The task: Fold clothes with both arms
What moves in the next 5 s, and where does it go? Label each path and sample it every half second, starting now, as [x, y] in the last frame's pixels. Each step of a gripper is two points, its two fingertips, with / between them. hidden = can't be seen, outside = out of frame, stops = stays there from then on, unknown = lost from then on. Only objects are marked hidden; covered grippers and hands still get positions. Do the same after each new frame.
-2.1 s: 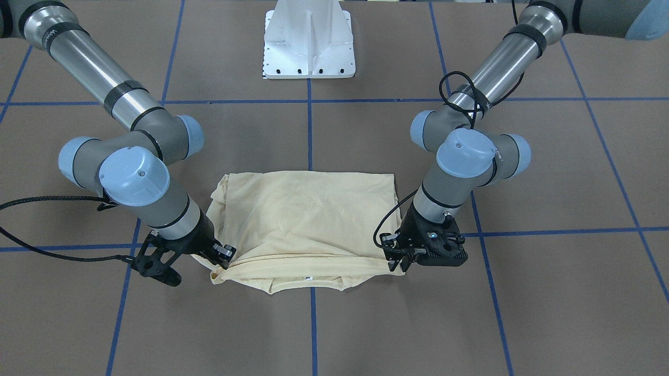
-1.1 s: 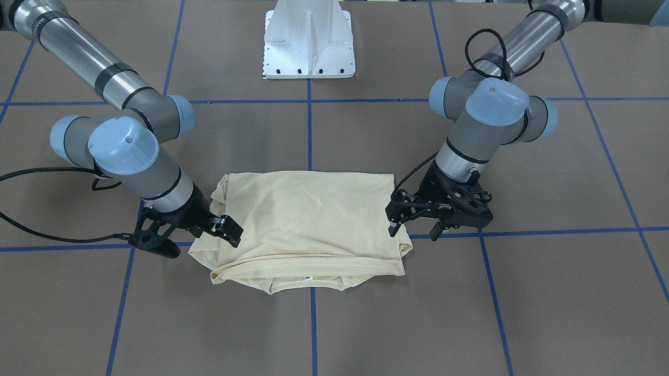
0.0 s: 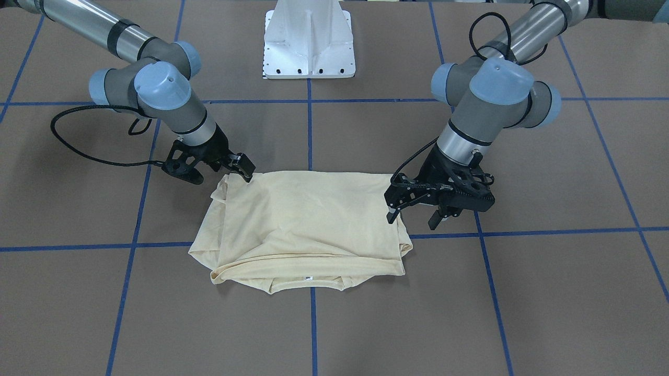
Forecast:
cream T-shirt: [306, 228] [306, 228] [306, 228] [306, 227] [306, 227] [304, 210] [305, 185] [313, 160] stops
robot's left gripper: [429, 228]/[390, 222] [428, 227]/[390, 221] [430, 227]/[392, 221] [431, 227]/[393, 222] [431, 228]/[394, 222] [433, 228]/[397, 222] [436, 227]/[400, 222] [441, 223]/[405, 218] [436, 220]/[400, 214] [421, 197]/[388, 191] [404, 175]/[374, 170]
robot's right gripper: [249, 180]/[220, 170] [248, 183]/[220, 174] [248, 184]/[222, 175] [245, 183]/[229, 178] [239, 180]/[237, 179] [254, 157]/[252, 157] [280, 109]/[278, 109] [301, 82]/[299, 81] [308, 89]/[286, 83] [292, 125]/[262, 116] [281, 138]/[250, 129]

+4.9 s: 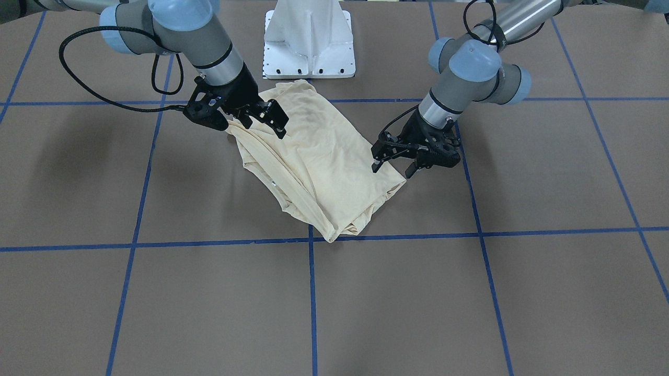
cream T-shirt: [313, 160] [313, 160] [313, 160] [313, 160] [313, 160] [313, 160] [314, 161] [319, 167] [324, 172] [325, 181] [326, 192]
robot's left gripper: [405, 177]/[375, 171] [406, 177]/[376, 173] [409, 180]/[379, 177] [405, 178]/[376, 175] [403, 178]/[375, 175] [397, 178]/[377, 176] [389, 179]/[385, 179] [393, 185]/[393, 185] [393, 206]/[393, 206] [379, 234]/[378, 234] [376, 257]/[376, 257]
robot's right gripper: [282, 136]/[251, 128] [279, 140]/[248, 131] [278, 141]/[247, 132] [278, 142]/[247, 133] [277, 142]/[246, 133] [277, 142]/[246, 133] [275, 142]/[244, 133] [273, 144]/[242, 134] [270, 146]/[239, 137] stops

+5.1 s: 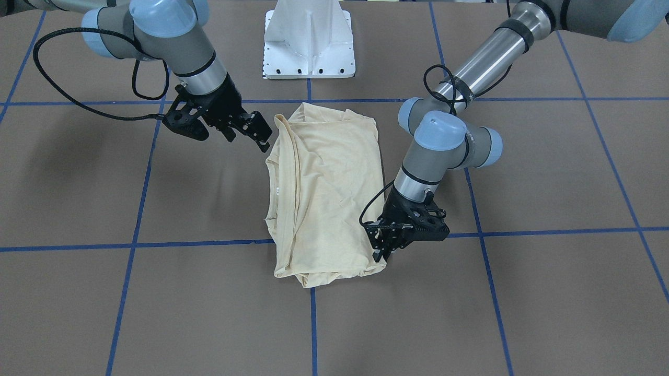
robot's left gripper: [380, 260]/[377, 260] [412, 263]/[384, 262] [443, 232]/[407, 225] [451, 226]/[416, 218] [452, 226]/[417, 218] stops
robot's right gripper: [266, 150]/[234, 141] [274, 148]/[240, 144] [290, 140]/[254, 144] [300, 152]/[266, 157] [298, 159]/[271, 163] [295, 159]/[271, 163] [292, 160]/[273, 163] [287, 161]/[280, 162] [288, 161]/[281, 162] stops

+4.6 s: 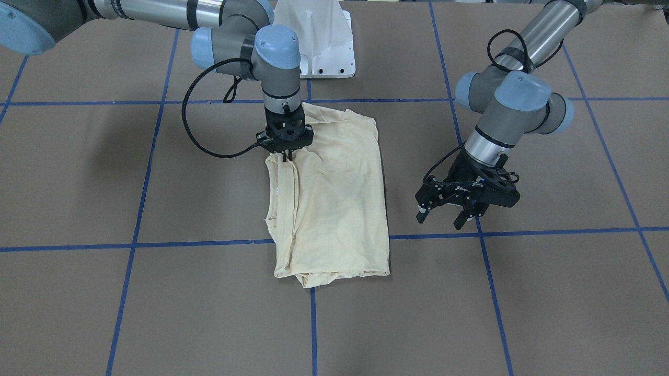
robot's left gripper: [454, 228]/[420, 221] [455, 228]/[420, 222] [454, 228]/[420, 222] [453, 228]/[418, 222] [452, 228]/[417, 222] [453, 229]/[418, 222] [452, 229]/[417, 222] [438, 208]/[409, 199] [406, 161]/[383, 152] [380, 131]/[357, 127] [379, 128]/[355, 126]
robot's right gripper: [290, 160]/[284, 161] [290, 158]/[285, 159] [287, 159]/[286, 159] [281, 157]/[280, 157] [257, 152]/[257, 152] [263, 152]/[247, 154] [278, 155]/[241, 159] [286, 141]/[249, 143] [292, 120]/[257, 122] [298, 110]/[262, 111] [298, 109]/[263, 110]

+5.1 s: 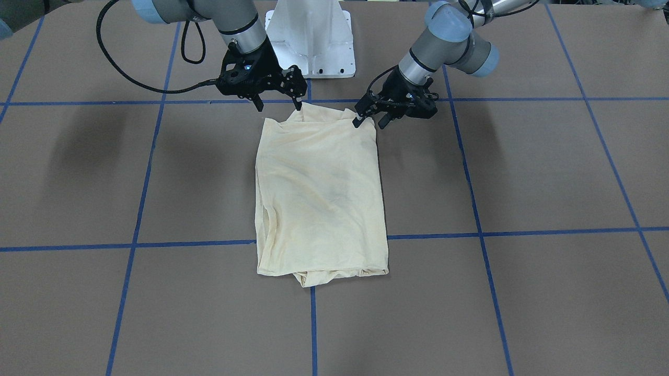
robot's left gripper: [379, 128]/[355, 126] [377, 126]/[354, 125] [374, 126]/[354, 125] [365, 127]/[355, 126] [359, 123]/[357, 123] stops
robot's right gripper: [298, 109]/[263, 110] [299, 109]/[263, 110] [299, 109]/[264, 110] [299, 109]/[264, 110] [302, 108]/[269, 106] [302, 124]/[273, 115] stops

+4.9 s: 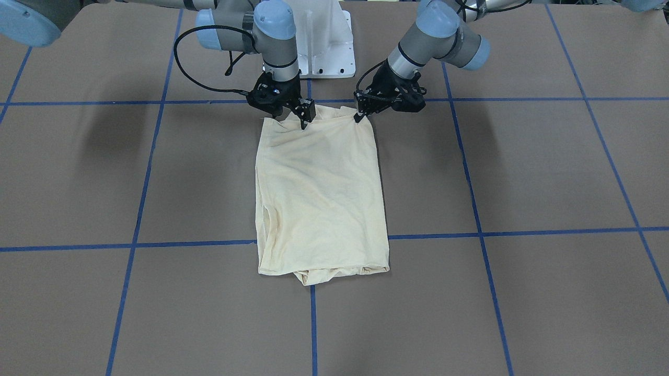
cream T-shirt: [321, 195] [321, 195] [321, 195] [321, 194] [321, 194] [321, 191] [320, 174] [320, 160] [323, 164] [326, 170] [329, 180]
robot's left gripper: [358, 121]/[356, 121] [358, 121]/[356, 121] [358, 121]/[356, 121] [357, 120]/[356, 120] [357, 121]/[355, 121] [355, 118]/[354, 118] [349, 102]/[348, 102] [346, 82]/[344, 82] [352, 83]/[350, 82] [369, 105]/[367, 105] [376, 152]/[374, 152]
robot's right gripper: [303, 128]/[277, 117] [303, 128]/[278, 118] [301, 127]/[281, 119] [296, 127]/[282, 122] [287, 124]/[286, 123] [287, 120]/[286, 120] [282, 105]/[281, 104] [279, 93]/[278, 92] [274, 110]/[273, 110] [274, 133]/[273, 133] [287, 172]/[286, 172]

